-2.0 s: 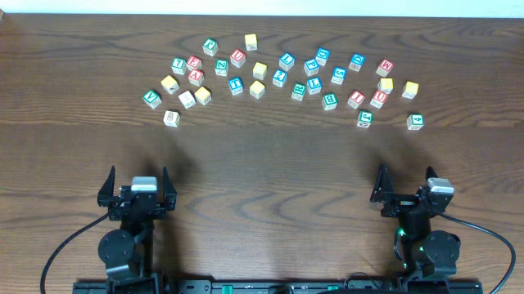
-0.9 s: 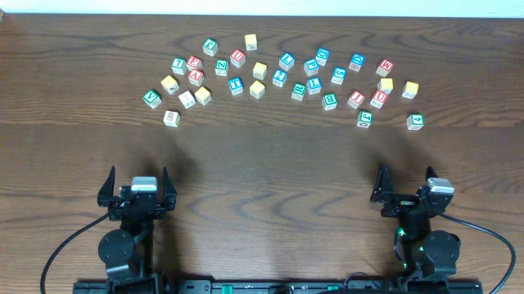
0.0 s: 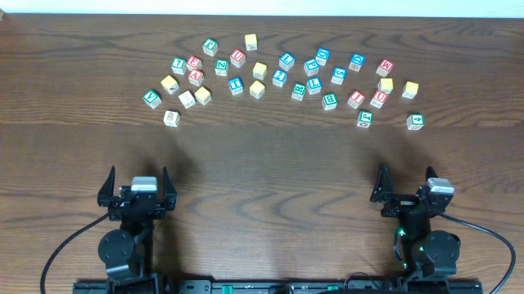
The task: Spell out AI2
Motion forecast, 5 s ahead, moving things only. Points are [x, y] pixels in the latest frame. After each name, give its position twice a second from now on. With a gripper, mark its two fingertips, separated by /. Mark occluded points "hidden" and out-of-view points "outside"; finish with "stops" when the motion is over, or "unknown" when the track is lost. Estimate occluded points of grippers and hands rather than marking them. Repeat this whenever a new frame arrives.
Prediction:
robot's left gripper: [115, 168]/[162, 169] [115, 168]/[162, 169] [115, 168]/[162, 169] [115, 168]/[162, 169] [115, 168]/[162, 169] [115, 168]/[162, 168] [120, 156]/[166, 160] [124, 118]/[169, 125] [125, 102]/[168, 108] stops
robot's right gripper: [383, 164]/[425, 167] [383, 164]/[425, 167] [383, 164]/[425, 167] [383, 164]/[425, 167] [383, 164]/[425, 167] [383, 164]/[425, 167] [383, 164]/[425, 167] [383, 164]/[425, 167] [383, 164]/[425, 167] [387, 160]/[431, 163] [402, 134]/[456, 135]

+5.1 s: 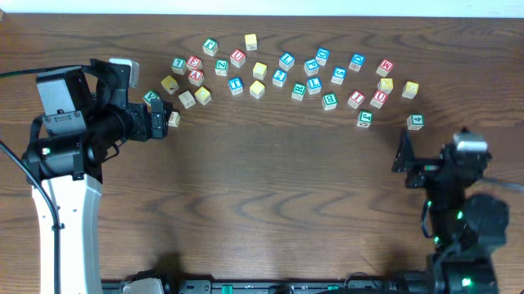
robot's left gripper: [125, 99]/[169, 106] [125, 99]/[169, 106] [125, 99]/[169, 105] [125, 99]/[169, 105] [125, 98]/[169, 105] [125, 98]/[168, 104] [125, 99]/[168, 100] [125, 97]/[168, 98] [127, 98]/[169, 98] [129, 98]/[168, 90] [144, 80]/[186, 77]
robot's right gripper: [403, 126]/[458, 125] [391, 90]/[443, 85] [372, 68]/[417, 61] [368, 60]/[411, 53] [367, 63]/[410, 56] [359, 63]/[400, 57] [357, 62]/[397, 59] [366, 64]/[405, 68] [368, 62]/[402, 71] [338, 53]/[371, 59] [310, 63]/[344, 64]

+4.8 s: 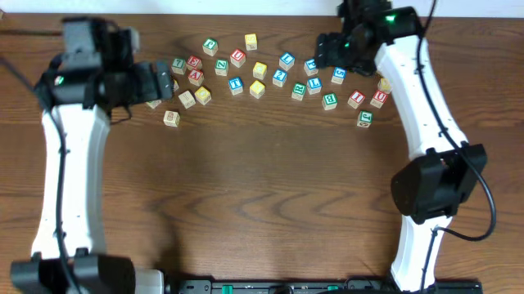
robot's left gripper: [131, 84]/[174, 78] [145, 73]/[187, 71] [153, 48]/[192, 48] [175, 57]/[210, 61] [183, 62]/[206, 66] [185, 71]/[207, 75] [187, 69]/[205, 72] [188, 68]/[205, 71] [188, 71]/[205, 74] stops
robot's right gripper: [314, 61]/[347, 63] [311, 64]/[347, 65] [311, 68]/[349, 68] [312, 71]/[350, 71] [314, 73]/[352, 73] stops

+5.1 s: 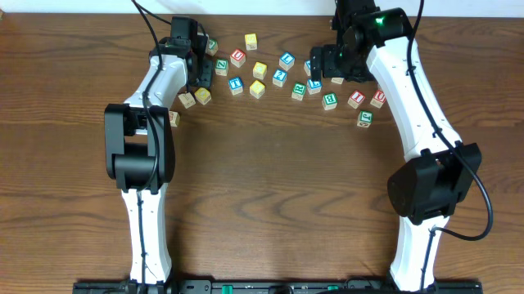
red letter A block: hidden hidden [194, 65] hidden [230, 119] hidden hidden hidden hidden hidden hidden
robot's left gripper: [190, 73]/[204, 76] [192, 74]/[202, 75] [183, 53]/[193, 54] [209, 88]/[220, 89] [227, 125]/[238, 125] [231, 128]/[241, 129] [234, 120]/[244, 121] [250, 126]/[260, 127] [251, 127]/[260, 128] [251, 127]/[260, 128] [243, 126]/[253, 127]

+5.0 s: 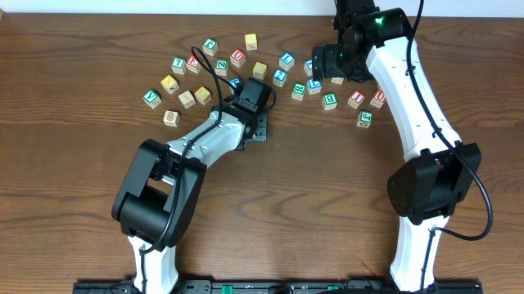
robot's left gripper: [243, 126]/[253, 127] [238, 128]/[255, 129] [226, 96]/[248, 98] [171, 98]/[197, 95] [136, 90]/[163, 84] stops
robot's right gripper: [317, 73]/[358, 72] [317, 73]/[358, 72] [317, 73]/[358, 72] [317, 73]/[357, 72] [312, 73]/[352, 73] [322, 70]/[357, 76] [344, 82]/[371, 92] [348, 84]/[368, 93] [348, 91]/[364, 99] [350, 95]/[361, 100] [354, 97]/[361, 99]

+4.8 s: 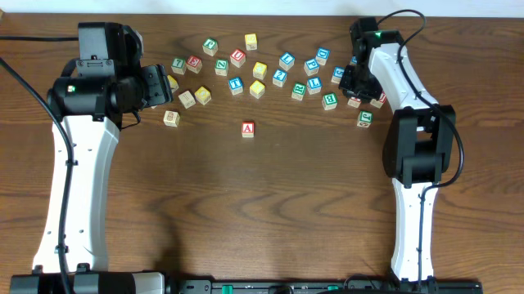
red letter I block: [355, 99] [355, 92] [311, 88] [280, 100] [269, 118] [268, 123] [267, 127] stops
robot's right gripper: [353, 96]/[360, 99] [350, 87]/[357, 89] [302, 87]/[310, 87] [273, 100]/[280, 99] [265, 117]/[272, 116] [264, 123]/[271, 122] [262, 126]/[269, 126] [261, 128]/[271, 127] [261, 128]/[271, 127] [261, 125]/[273, 124] [281, 117]/[291, 117]

